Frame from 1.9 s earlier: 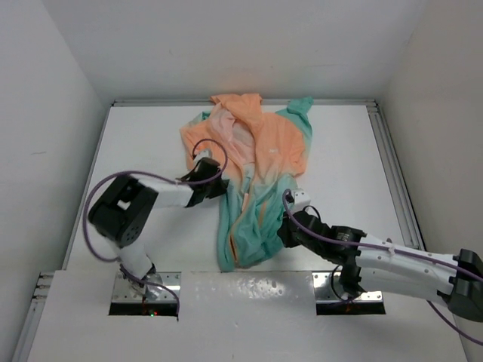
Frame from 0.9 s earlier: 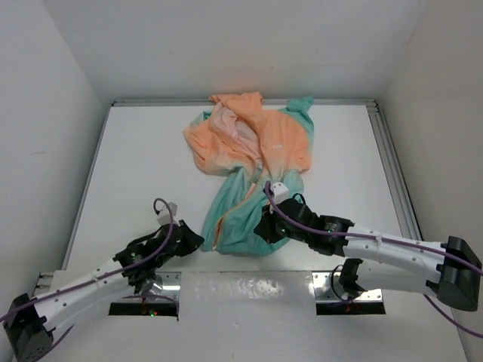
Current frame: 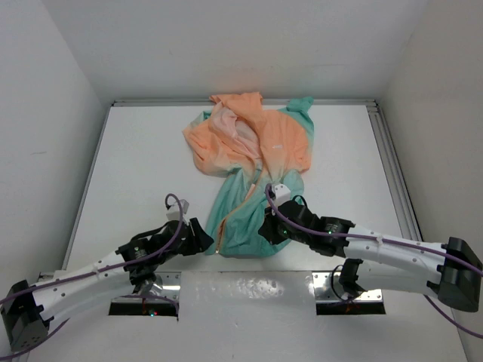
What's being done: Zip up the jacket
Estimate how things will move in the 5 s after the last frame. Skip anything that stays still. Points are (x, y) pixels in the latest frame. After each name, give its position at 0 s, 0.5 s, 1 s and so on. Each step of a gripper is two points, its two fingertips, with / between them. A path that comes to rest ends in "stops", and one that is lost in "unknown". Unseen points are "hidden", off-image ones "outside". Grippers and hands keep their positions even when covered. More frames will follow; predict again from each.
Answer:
robot's left gripper: (202, 241)/(211, 240) (205, 248)/(212, 248) (213, 247)/(213, 247) (229, 238)/(229, 238) (233, 231)/(233, 231) (237, 232)/(237, 232) (237, 232)/(237, 232) (236, 232)/(236, 232) (236, 232)/(236, 232) (236, 231)/(236, 231) (234, 235)/(234, 235)
robot's right gripper: (259, 230)/(259, 230) (259, 232)/(259, 232) (255, 234)/(255, 234) (232, 248)/(233, 247) (237, 245)/(239, 239) (240, 242)/(242, 235) (240, 238)/(243, 232) (240, 240)/(243, 232) (241, 237)/(243, 232) (242, 235)/(242, 235) (242, 238)/(242, 238)

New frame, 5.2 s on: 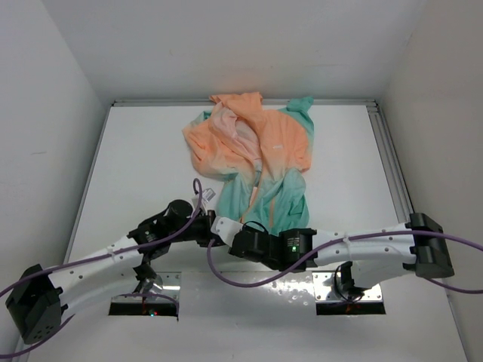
robot's right gripper: (241, 235)/(241, 235) (240, 244)/(243, 238) (239, 252)/(242, 245) (238, 249)/(240, 245) (239, 245)/(239, 245) (237, 236)/(237, 236) (240, 247)/(248, 235) (245, 238)/(253, 230) (239, 244)/(246, 238) (238, 244)/(243, 239) (237, 243)/(241, 238)

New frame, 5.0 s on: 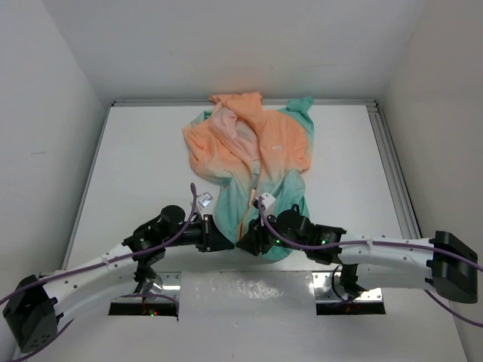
robot's left gripper: (233, 244)/(233, 244) (233, 244)/(233, 244) (233, 244)/(233, 244) (233, 243)/(233, 243) (228, 232)/(228, 232) (223, 233)/(224, 233) (225, 253)/(230, 253) (238, 260)/(242, 258) (238, 259)/(243, 256) (237, 255)/(243, 253) (240, 252)/(242, 250)
robot's right gripper: (237, 242)/(241, 238) (238, 241)/(240, 239) (239, 240)/(239, 240) (233, 230)/(233, 230) (230, 216)/(230, 216) (233, 218)/(233, 218) (239, 227)/(239, 227) (244, 241)/(244, 241) (245, 237)/(245, 237) (244, 240)/(244, 240) (242, 241)/(242, 241)

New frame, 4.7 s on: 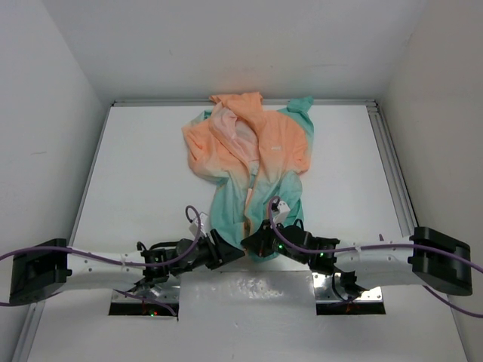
orange and teal jacket: (252, 170) (252, 170) (252, 170) (252, 170) (252, 169) (253, 169) (254, 172) (249, 184) (241, 198) (250, 187) (255, 180)
robot's left gripper: (238, 253)/(243, 251) (241, 250)/(241, 250) (241, 249)/(241, 249) (242, 245)/(242, 245) (242, 246)/(242, 246) (230, 230)/(230, 230) (212, 214)/(212, 214) (171, 193)/(171, 193) (147, 194)/(147, 194) (142, 193)/(142, 193) (141, 188)/(141, 188)
robot's right gripper: (243, 241)/(243, 241) (242, 241)/(242, 241) (244, 239)/(244, 239) (244, 231)/(244, 231) (252, 215)/(252, 215) (261, 203)/(261, 203) (276, 186)/(276, 186) (317, 142)/(317, 142) (342, 123)/(342, 123) (356, 101)/(356, 101) (372, 75)/(372, 75)

